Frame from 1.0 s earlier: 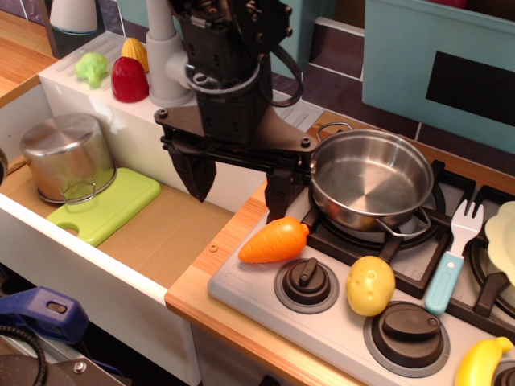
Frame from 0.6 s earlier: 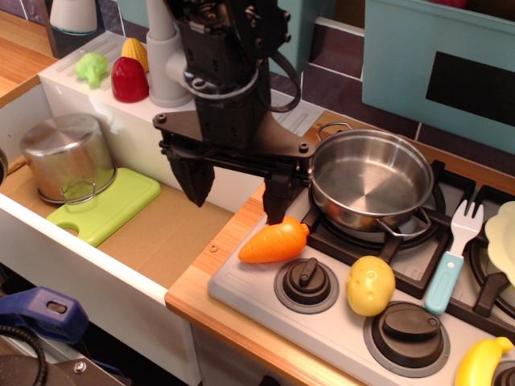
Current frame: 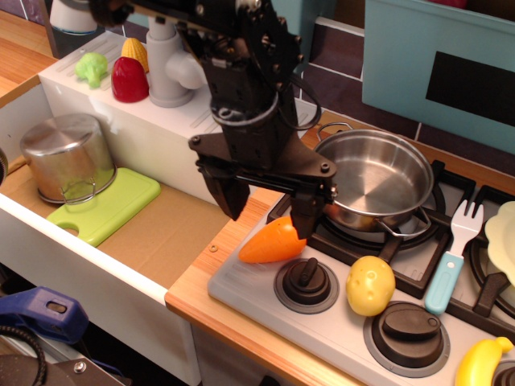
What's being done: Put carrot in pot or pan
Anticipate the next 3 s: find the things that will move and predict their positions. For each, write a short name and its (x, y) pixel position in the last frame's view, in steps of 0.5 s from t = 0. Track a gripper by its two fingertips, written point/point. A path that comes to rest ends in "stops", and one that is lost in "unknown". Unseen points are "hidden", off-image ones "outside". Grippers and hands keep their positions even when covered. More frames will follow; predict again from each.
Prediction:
orange toy carrot: (275, 241) (275, 241) (275, 241) (273, 245) (259, 265) (290, 208) (320, 151)
black robot gripper: (235, 220)/(303, 238) (240, 233)/(305, 248) (245, 244)/(308, 259) (253, 244)/(306, 255) (240, 262)/(294, 273) (268, 206)/(323, 219) (297, 150)/(352, 165)

